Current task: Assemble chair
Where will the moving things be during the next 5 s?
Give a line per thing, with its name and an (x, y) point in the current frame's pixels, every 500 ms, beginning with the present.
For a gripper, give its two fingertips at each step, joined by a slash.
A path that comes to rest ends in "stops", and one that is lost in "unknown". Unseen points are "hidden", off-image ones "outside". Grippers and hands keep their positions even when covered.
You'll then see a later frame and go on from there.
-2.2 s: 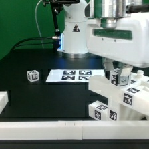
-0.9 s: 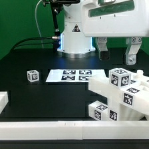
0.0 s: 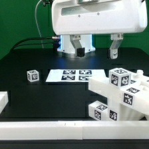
gripper: (83, 56)/(110, 58) (62, 59)/(87, 59) (56, 60)/(79, 60) (51, 60)/(70, 58) (47, 62)/(69, 60) (43, 60)/(63, 57) (35, 62)/(57, 60) (32, 61)/(54, 59) (28, 60)/(50, 59) (24, 62)/(44, 61) (25, 64)/(45, 63)

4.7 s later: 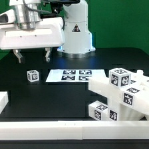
gripper: (24, 63)/(44, 62) (28, 68)/(48, 66) (28, 68)/(48, 67) (26, 68)/(45, 67) (26, 68)/(45, 67) (25, 69)/(44, 67) (26, 73)/(45, 70) (20, 75)/(39, 73) (21, 76)/(40, 73) (27, 75)/(35, 74) (31, 77)/(40, 76)

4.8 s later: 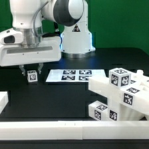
white tagged cube nut: (32, 76) (37, 79) (40, 81) (40, 81) (40, 81) (40, 81) (40, 81) (40, 81) (39, 81) (46, 60) (51, 55)
gripper: (28, 75)/(37, 75) (38, 79)/(46, 79) (33, 80)/(47, 81) (30, 78)/(51, 78) (31, 79)/(52, 78) (26, 80)/(47, 79) (27, 79)/(47, 79) (29, 78)/(47, 79) (34, 78)/(42, 78) (41, 55)/(51, 54) (42, 53)/(52, 52)

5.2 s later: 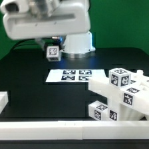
white tagged cube nut: (54, 54) (76, 44) (97, 37) (109, 37) (127, 46) (146, 55) (145, 61) (141, 64) (140, 64) (141, 65) (141, 66)
gripper: (54, 46)/(65, 45) (59, 41)/(70, 40) (99, 33)/(112, 32) (104, 37)/(117, 36) (130, 48)/(143, 47) (140, 53)/outside (139, 59)/outside (134, 61)/(147, 61) (133, 62)/(146, 61) (136, 63)/(148, 62) (135, 64)/(148, 64)

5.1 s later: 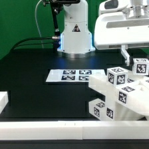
white tagged cube nut: (141, 67) (141, 67) (141, 67) (141, 67) (141, 67) (141, 67) (138, 66) (138, 66) (139, 66) stops
gripper: (135, 64)/(148, 64) (129, 65)/outside (129, 62)/outside (125, 61)/outside (121, 64)/outside (123, 68)/outside (129, 68)/(146, 69) (132, 68)/(144, 69) (132, 68)/(141, 70) (134, 69)/(140, 71) (130, 68)/(145, 73)

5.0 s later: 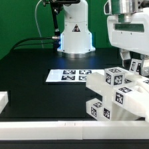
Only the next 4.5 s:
white tagged cube nut: (139, 67) (139, 67) (139, 67) (139, 67) (139, 67) (139, 67) (140, 68) (141, 68) (142, 68) (142, 70)
white tagged cube nut: (115, 77) (114, 77) (114, 77) (114, 77) (112, 76) (108, 72) (108, 71) (108, 71) (108, 72) (108, 73)
white chair assembly: (122, 96) (122, 96) (122, 96) (122, 96) (122, 95) (124, 95) (126, 96) (125, 97) (126, 98) (127, 100)
gripper: (130, 68)/(145, 73) (127, 61)/outside (125, 63)/outside (126, 66)/outside (134, 66)/(148, 67) (133, 66)/(145, 68) (136, 66)/(144, 69) (136, 67)/(143, 69) (137, 67)/(141, 69) (136, 68)/(145, 73)

